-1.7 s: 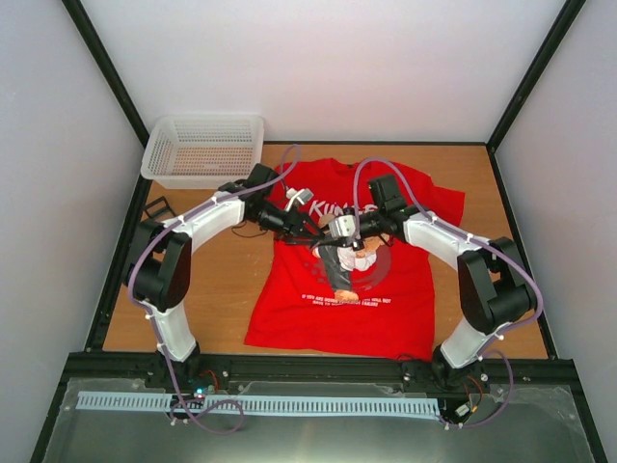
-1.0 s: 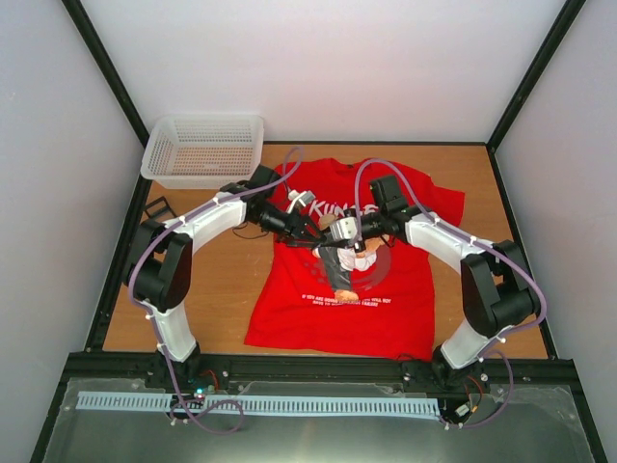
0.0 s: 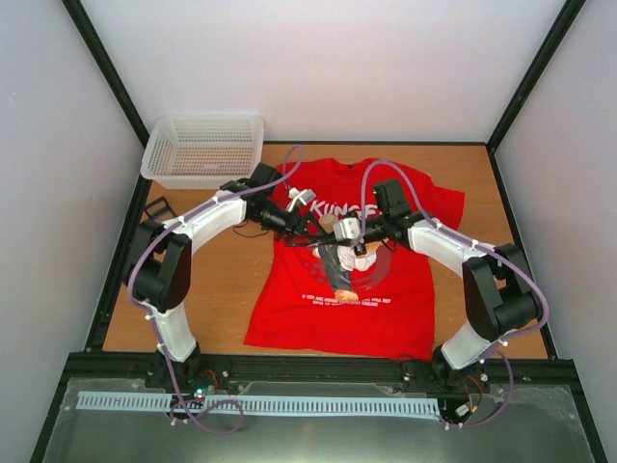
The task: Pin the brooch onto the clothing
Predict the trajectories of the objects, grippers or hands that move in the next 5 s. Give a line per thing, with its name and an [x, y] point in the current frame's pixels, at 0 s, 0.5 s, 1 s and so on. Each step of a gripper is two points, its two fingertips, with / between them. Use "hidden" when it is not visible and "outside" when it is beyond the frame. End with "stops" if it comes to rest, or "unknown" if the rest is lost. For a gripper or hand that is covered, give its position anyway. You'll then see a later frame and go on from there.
round white brooch: [313, 245] [319, 217] [321, 207] [318, 213] [316, 210] [311, 195] [307, 173] [307, 155] stops
robot's left gripper: [317, 245]/[327, 238] [290, 209]/[305, 207] [300, 196]/[308, 197] [313, 210]/[315, 211] [313, 213]/[314, 213] [312, 209]/[313, 209] [301, 171]/[301, 171] [305, 159]/[305, 159] stops
robot's right gripper: [320, 242]/[320, 241] [327, 221]/[328, 221] [326, 214]/[327, 213] [323, 217]/[323, 216] [323, 220]/[323, 219] [323, 215]/[326, 209] [327, 180]/[334, 178] [321, 158]/[324, 157] [314, 155]/[316, 155] stops

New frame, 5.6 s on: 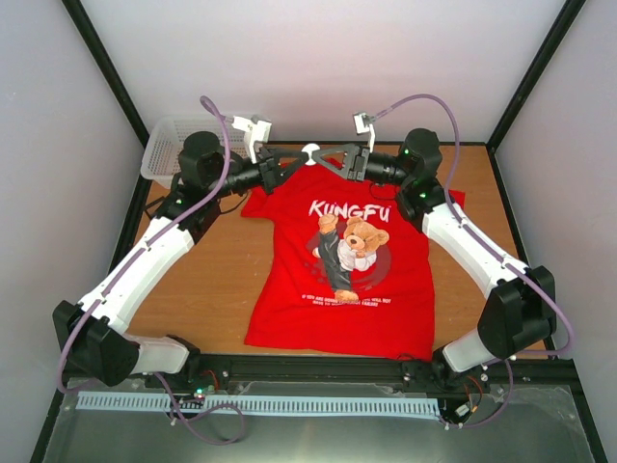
round white brooch: [311, 154] [310, 154] [308, 154] [307, 152] [307, 151] [314, 168] [316, 176] [317, 176] [316, 177] [317, 184] [318, 185]
robot's left gripper: [308, 157]/[308, 157] [308, 157]/[308, 157] [305, 157]/[305, 157] [295, 149]/[295, 149] [302, 152]/[302, 152] [312, 173]/[312, 173] [312, 177]/[312, 178] [313, 177]/[313, 178] [310, 174]/[314, 183] [311, 176]/[313, 182] [313, 186]/[314, 189]
robot's right gripper: [313, 155]/[314, 155] [310, 155]/[312, 155] [308, 159]/[310, 158] [329, 166]/[335, 156] [321, 159]/[326, 150] [323, 177]/[323, 169] [324, 177]/[324, 170] [323, 173]/[322, 170] [322, 174]/[322, 173] [323, 182]/[323, 181] [324, 184]/[323, 183]

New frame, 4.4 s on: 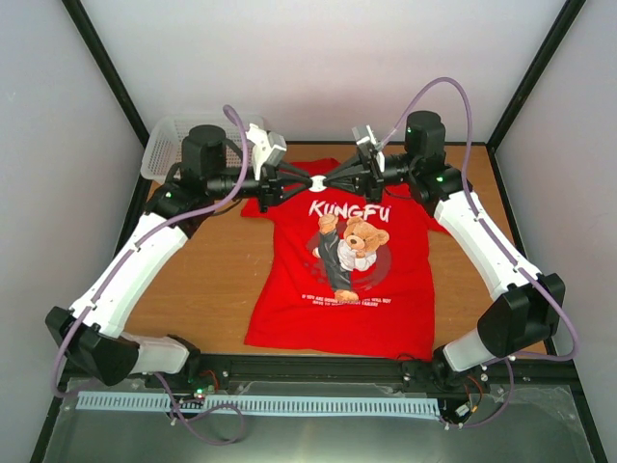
round white brooch: [317, 183] [318, 185] [319, 187] [318, 184] [312, 175] [292, 165] [280, 161] [274, 165] stops
robot's left gripper: [310, 178]/[312, 184] [313, 185]/[314, 188] [314, 189]/[314, 190] [315, 190]/[315, 191] [306, 177]/[306, 177] [290, 167]/[290, 168] [274, 162]/[274, 162] [272, 168]/[273, 168] stops
robot's right gripper: [323, 182]/[323, 180] [324, 184]/[323, 183] [324, 186]/[324, 185] [324, 187]/[324, 186] [322, 185]/[323, 171] [325, 183]/[333, 165] [320, 182]/[330, 167] [310, 183]/[324, 170] [313, 203]/[328, 191] [316, 202]/[327, 194] [319, 198]/[320, 198]

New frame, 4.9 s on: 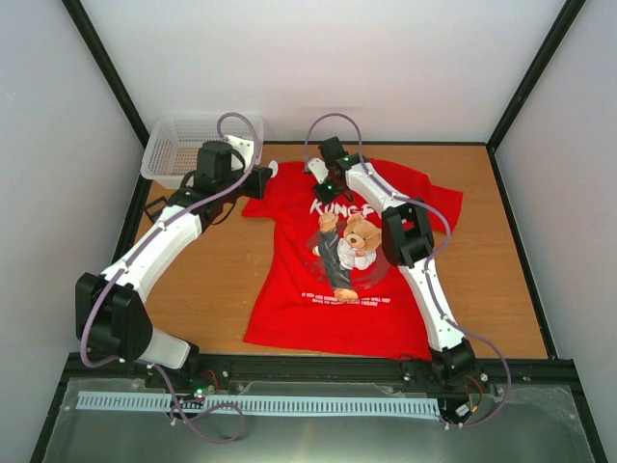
round white brooch: [273, 169] [278, 170] [299, 173] [303, 175] [300, 175] [301, 178] [304, 180] [306, 178] stops
robot's left gripper: [271, 172]/[271, 172] [277, 173]/[277, 173] [295, 175]/[296, 175] [298, 176]/[299, 176] [295, 175]/[296, 175] [298, 180]/[299, 180] [299, 186]/[299, 186] [302, 180]/[303, 180] [303, 174]/[303, 175] [305, 178]/[305, 178] [304, 187]/[304, 187]
robot's right gripper: [320, 198]/[321, 198] [315, 194]/[316, 193] [311, 194]/[311, 193] [312, 190]/[312, 189] [310, 192]/[311, 191] [310, 189]/[311, 189] [311, 186]/[311, 185] stops

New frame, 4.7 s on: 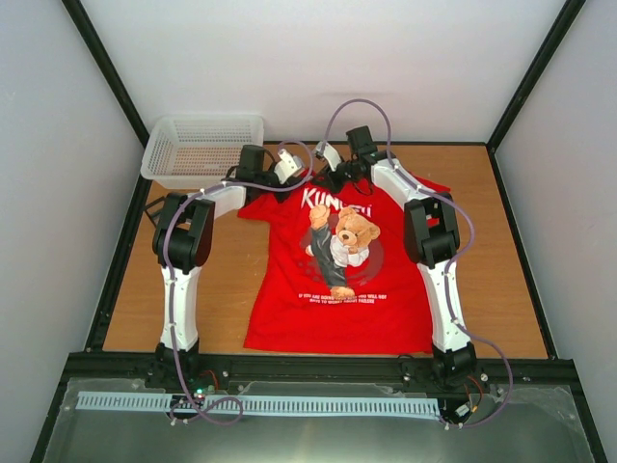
robot's right gripper: [312, 183]/[312, 182] [312, 182]/[313, 182] [312, 182]/[312, 182] [311, 182]/[312, 182] [311, 181]/[311, 181] [310, 181]/[311, 180] [310, 184]/[311, 183] [309, 185]/[310, 184] [314, 183]/[317, 180] [323, 183]/[332, 173] [319, 191]/[328, 179]

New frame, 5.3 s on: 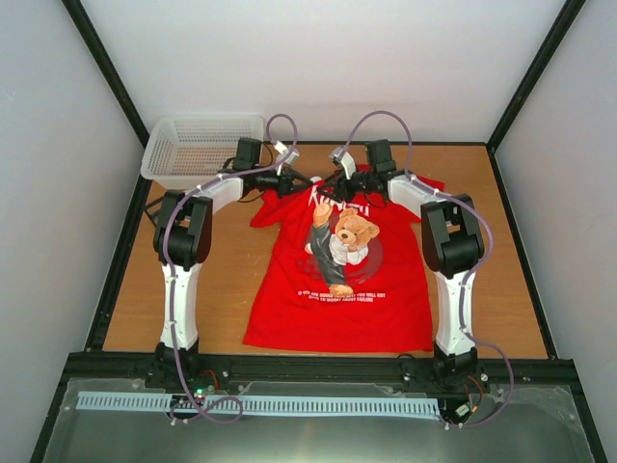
round white brooch: [316, 180] [312, 178] [310, 177] [310, 178] [312, 180] [312, 179] [312, 178] [311, 179] [308, 179] [305, 176] [303, 176]
robot's right gripper: [318, 191]/[324, 184] [315, 191]/[316, 190] [312, 190]/[313, 189] [311, 192]/[317, 187] [317, 192]/[325, 179] [312, 188]/[317, 177] [312, 190]/[316, 180] [310, 185]/[315, 176] [307, 186]/[311, 179] [305, 182]/[308, 178] [302, 181]/[306, 179]

